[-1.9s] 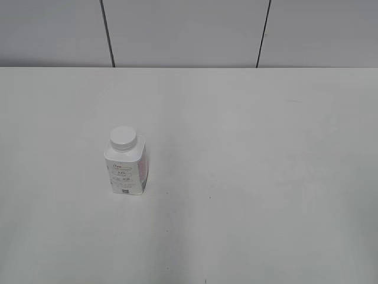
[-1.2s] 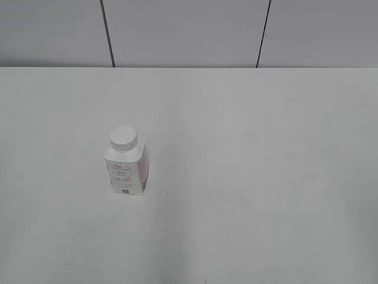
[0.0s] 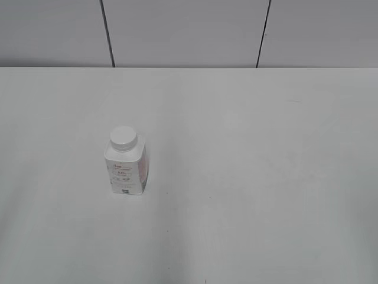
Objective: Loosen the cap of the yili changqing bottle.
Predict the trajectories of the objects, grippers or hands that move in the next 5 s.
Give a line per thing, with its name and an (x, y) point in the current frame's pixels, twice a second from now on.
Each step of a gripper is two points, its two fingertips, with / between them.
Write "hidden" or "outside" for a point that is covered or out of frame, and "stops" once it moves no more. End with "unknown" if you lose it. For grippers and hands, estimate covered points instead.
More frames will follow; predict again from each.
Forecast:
robot's left gripper: outside outside outside outside outside outside/(21, 110) (53, 118)/(72, 125) (56, 108)/(69, 119) (73, 126)/(83, 148) (115, 140)/(124, 164) (121, 148)/(128, 171)

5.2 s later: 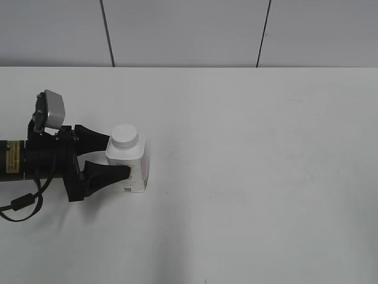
white square bottle: (128, 162) (129, 162) (129, 163) (138, 165) (165, 176) (165, 174) (163, 167) (163, 165) (164, 170) stops
white screw cap: (125, 135) (125, 134) (126, 135) (135, 138) (164, 150) (164, 148) (162, 141) (162, 138) (164, 143) stops
robot's left gripper: (122, 148)/(129, 170) (124, 151)/(128, 167) (124, 152)/(129, 168) (132, 153)/(136, 171) (160, 161)/(163, 182) (160, 160)/(163, 180) (158, 151)/(163, 170) (158, 150)/(163, 169) (160, 158)/(165, 176) stops
robot's right gripper: outside outside outside outside outside outside outside outside (293, 104)/(324, 85) (213, 106)/(238, 87) (172, 135)/(198, 119)

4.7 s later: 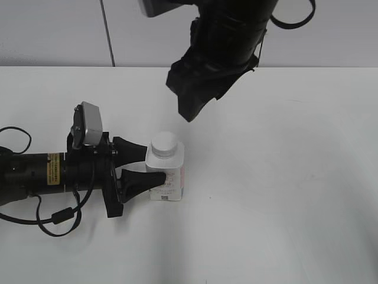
robot's right gripper: (187, 116)/(211, 97) (169, 143)/(195, 127) (150, 134)/(177, 119) (152, 141)/(177, 125) (153, 146)/(177, 130) (152, 147)/(174, 134) (153, 146)/(172, 135) (158, 151)/(163, 132) (162, 152)/(159, 133) (163, 155)/(158, 129) (153, 142)/(166, 117)

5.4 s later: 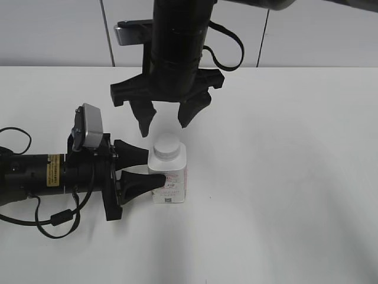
robot's right gripper: (145, 132)/(180, 123) (147, 140)/(181, 133) (155, 151)/(184, 144) (157, 152)/(181, 145) (161, 158)/(172, 141) (167, 159)/(164, 139) (162, 161)/(159, 136) (139, 127)/(152, 102) (132, 109)/(168, 103) (145, 139)/(180, 131) (149, 151)/(184, 142)

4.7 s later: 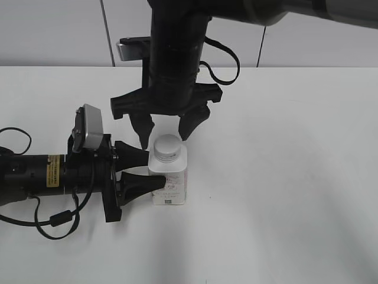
white square bottle: (168, 174) (168, 174) (168, 174) (168, 174) (168, 174) (168, 174) (168, 173) (168, 172) (169, 169) (188, 177) (191, 180)
white screw cap: (167, 146) (168, 146) (168, 146) (169, 146) (170, 133) (172, 105) (193, 84) (236, 71) (298, 121) (297, 194) (288, 195)
robot's left gripper: (162, 164)/(166, 181) (162, 164)/(166, 181) (162, 164)/(166, 181) (162, 164)/(166, 181) (162, 164)/(166, 181) (162, 164)/(166, 181) (162, 164)/(166, 181) (161, 162)/(165, 178) (162, 158)/(167, 173) (182, 168)/(187, 185) (184, 169)/(189, 187)
robot's right gripper: (145, 143)/(179, 135) (152, 153)/(184, 145) (156, 153)/(180, 146) (164, 159)/(172, 140) (166, 153)/(165, 133) (155, 116)/(156, 95) (181, 91)/(196, 75) (222, 77)/(242, 69) (284, 130)/(305, 124) (282, 200)/(303, 197) (275, 195)/(297, 193)

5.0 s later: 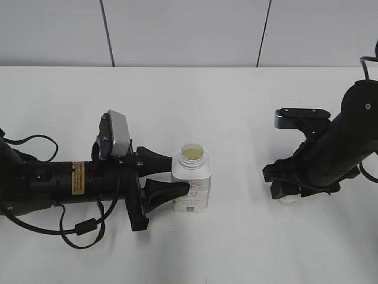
robot's left gripper: (184, 169)/(189, 187) (179, 164)/(186, 191) (138, 150)/(144, 175) (81, 103)/(101, 121) (4, 99)/(35, 107) outside outside outside outside outside outside
robot's right gripper: (274, 195)/(297, 193) (270, 195)/(301, 192) (270, 195)/(301, 192) (270, 190)/(300, 187) (274, 191)/(303, 185) (277, 180)/(307, 174) (288, 131)/(321, 125) (285, 37)/(321, 33) (306, 33)/(342, 24) (369, 30)/outside outside

